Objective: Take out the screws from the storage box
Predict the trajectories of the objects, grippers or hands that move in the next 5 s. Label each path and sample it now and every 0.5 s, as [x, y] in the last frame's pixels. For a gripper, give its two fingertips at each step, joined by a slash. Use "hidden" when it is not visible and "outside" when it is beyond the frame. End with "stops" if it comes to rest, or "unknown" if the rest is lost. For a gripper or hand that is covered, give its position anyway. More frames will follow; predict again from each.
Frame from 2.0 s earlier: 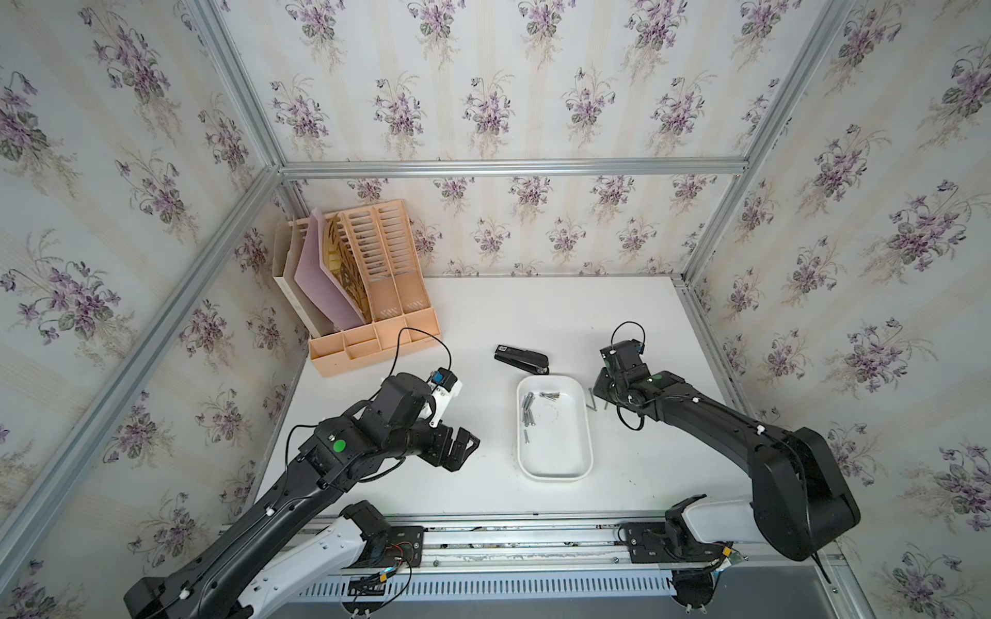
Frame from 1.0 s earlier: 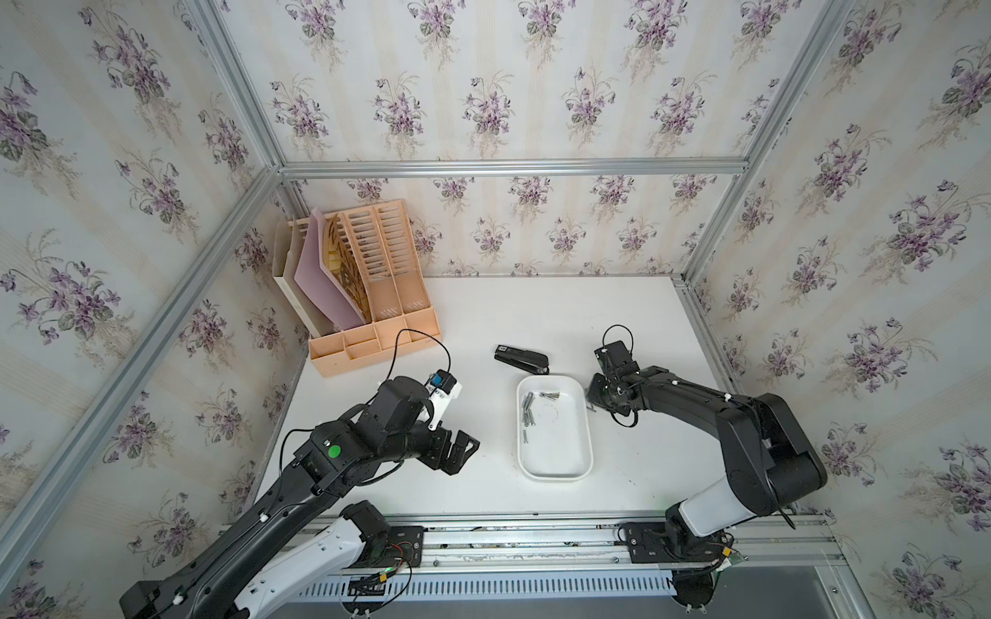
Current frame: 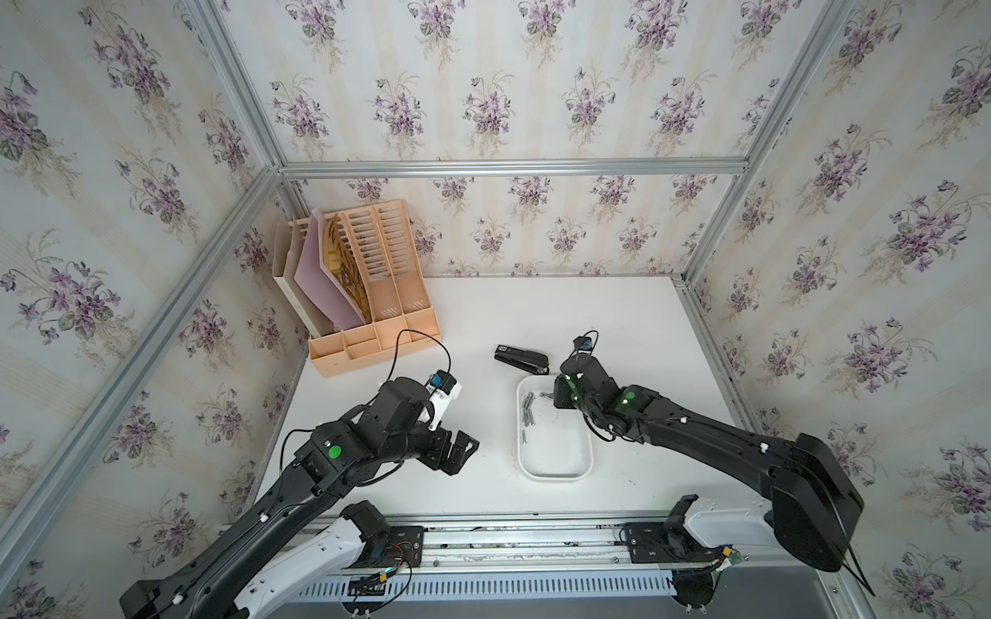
robot's right gripper: [555, 383]/[565, 383] [528, 400]/[539, 398] [529, 410]/[536, 409] [531, 413]/[536, 412] [534, 410]/[535, 410] [557, 389]/[558, 389] [611, 385]/[612, 386] [602, 397]/[603, 397] [597, 401]/[598, 401] [594, 397]/[604, 400] [572, 382]/[580, 383]

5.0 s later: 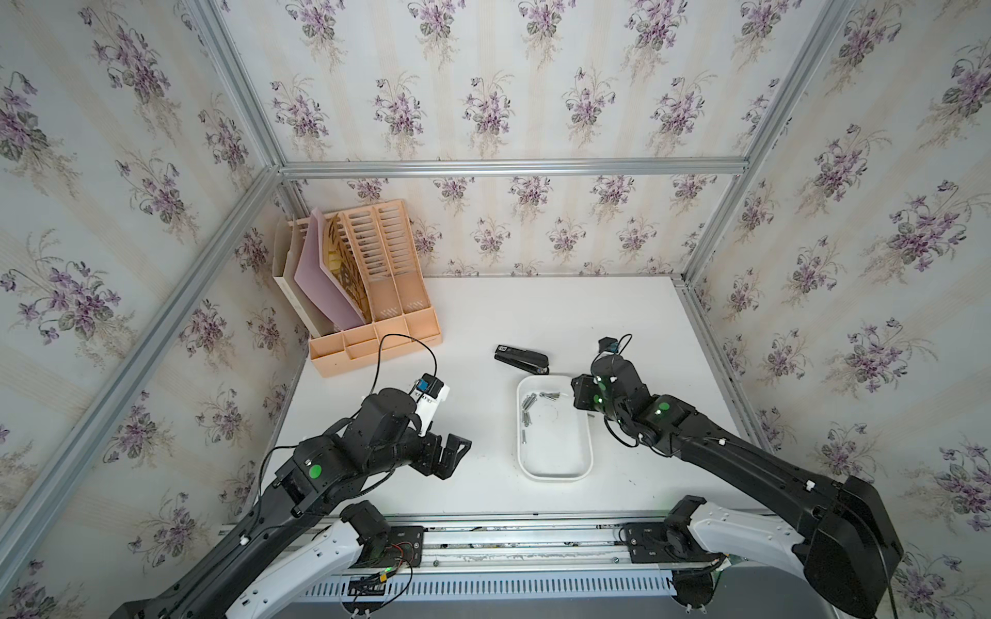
small metal screw: hidden [592, 370] [603, 370] [611, 374] [615, 378] [615, 376] hidden hidden hidden [588, 371] hidden
small metal screw: [526, 418] [526, 418] [526, 418] hidden hidden hidden hidden hidden hidden [590, 410] hidden
robot's right gripper: [572, 382]/[580, 383] [534, 399]/[541, 398] [526, 413]/[530, 412] [527, 417]/[531, 416] [534, 413]/[535, 413] [552, 394]/[553, 394] [597, 385]/[598, 386] [597, 401]/[598, 401] [591, 402]/[593, 403] [590, 389]/[597, 392] [548, 394]/[555, 394]

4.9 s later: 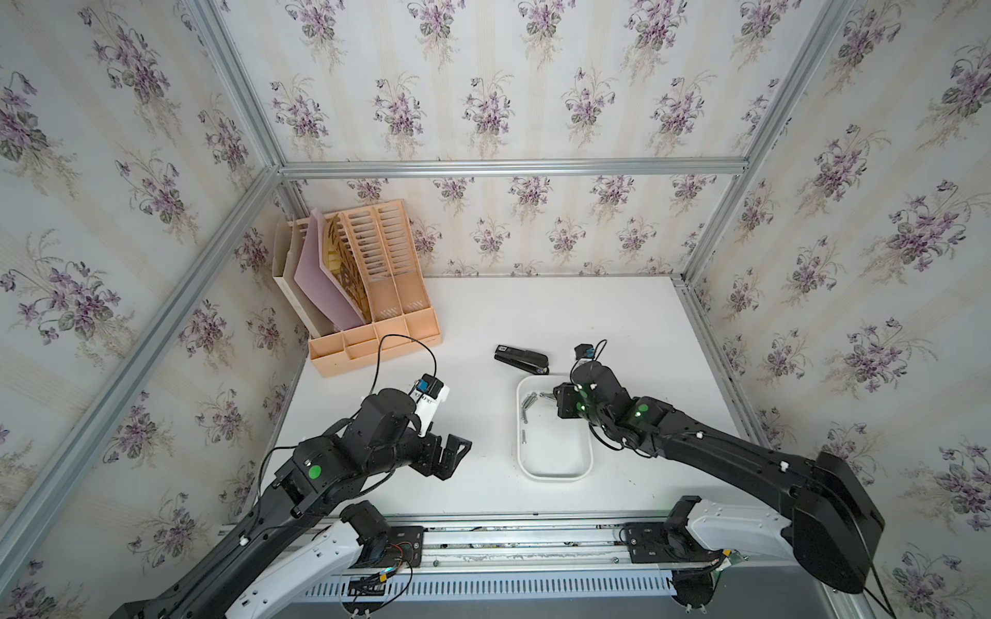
robot's right gripper: [554, 391]/[562, 391] [532, 407]/[537, 407] [530, 407]/[537, 407] [532, 414]/[538, 414] [525, 413]/[532, 412] [524, 416]/[530, 415] [531, 414]/[533, 413] [534, 410]/[534, 410] [594, 385]/[595, 385] [600, 403]/[601, 403] [594, 398]/[602, 401]

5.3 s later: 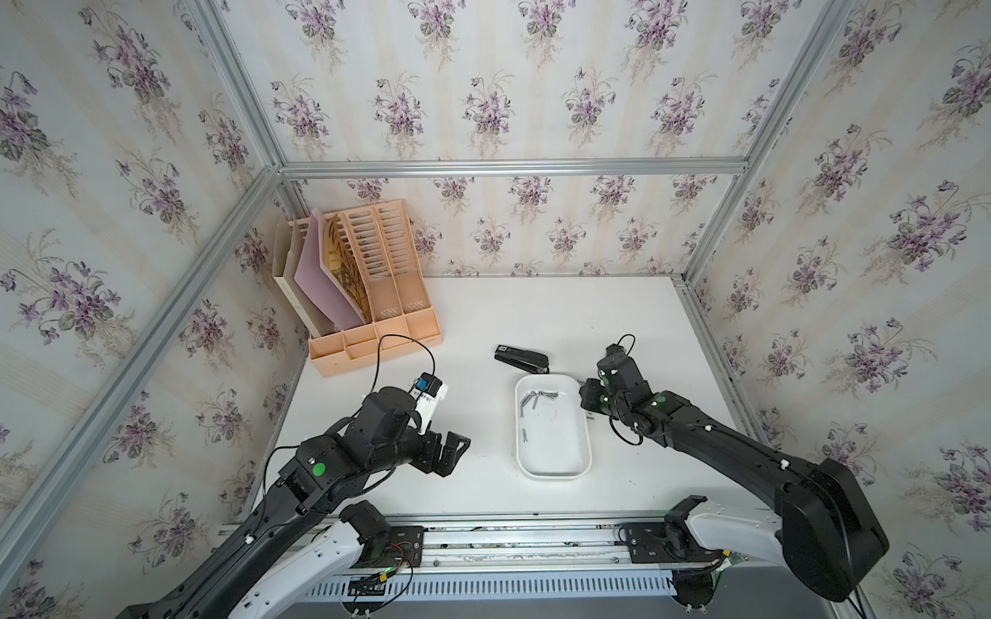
robot's right gripper: [580, 390]/[588, 392] [543, 400]/[548, 399] [532, 404]/[538, 404] [531, 405]/[538, 405] [536, 404]/[537, 404] [554, 391]/[555, 391] [597, 387]/[598, 388] [600, 398]/[601, 398] [598, 400]/[601, 401] [595, 397]/[601, 399] [568, 386]/[576, 387]

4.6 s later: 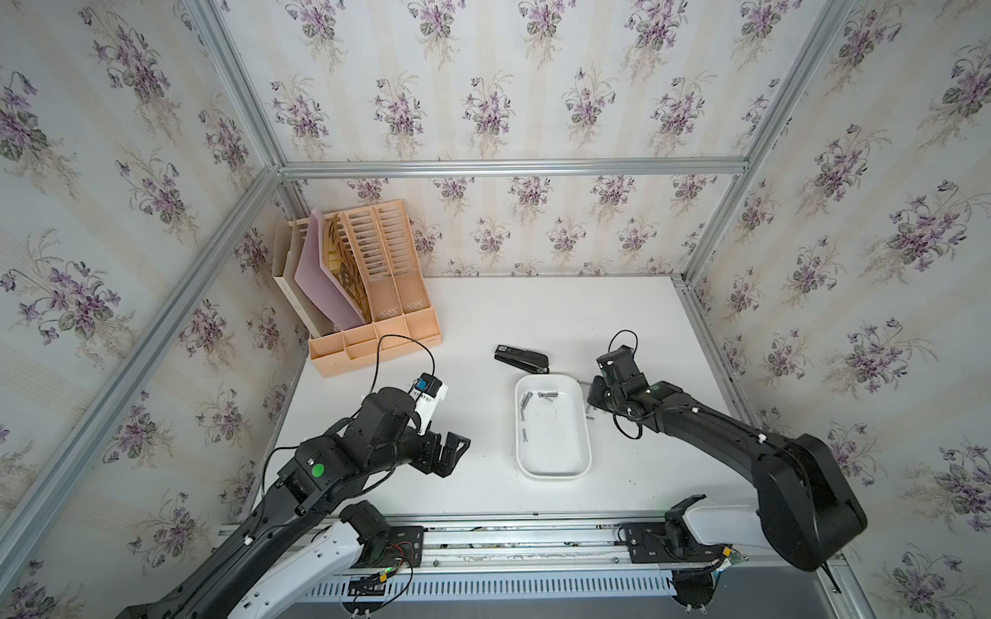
robot's right gripper: [595, 392]/[600, 394] [555, 388]/[565, 388] [524, 396]/[533, 396] [521, 402]/[528, 402] [523, 405]/[529, 405] [525, 403]/[531, 403] [532, 403]/[533, 402] [546, 387]/[547, 387] [604, 379]/[606, 379] [604, 392]/[606, 392] [596, 397]/[598, 397]

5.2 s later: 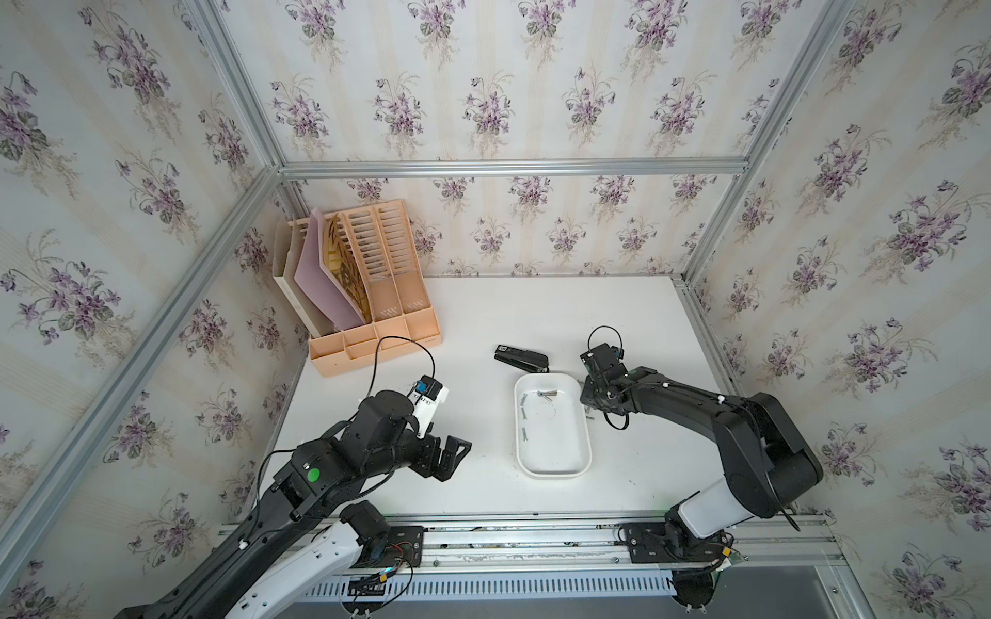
robot's right gripper: [595, 397]/[597, 398] [593, 397]/[600, 399] [586, 385]/[593, 387] [540, 393]/[547, 393] [522, 403]/[528, 403] [521, 412]/[527, 411] [526, 409]/[526, 408] [532, 404]/[533, 404] [577, 383]/[578, 383] [602, 395]/[603, 396] [599, 398]/[600, 398]

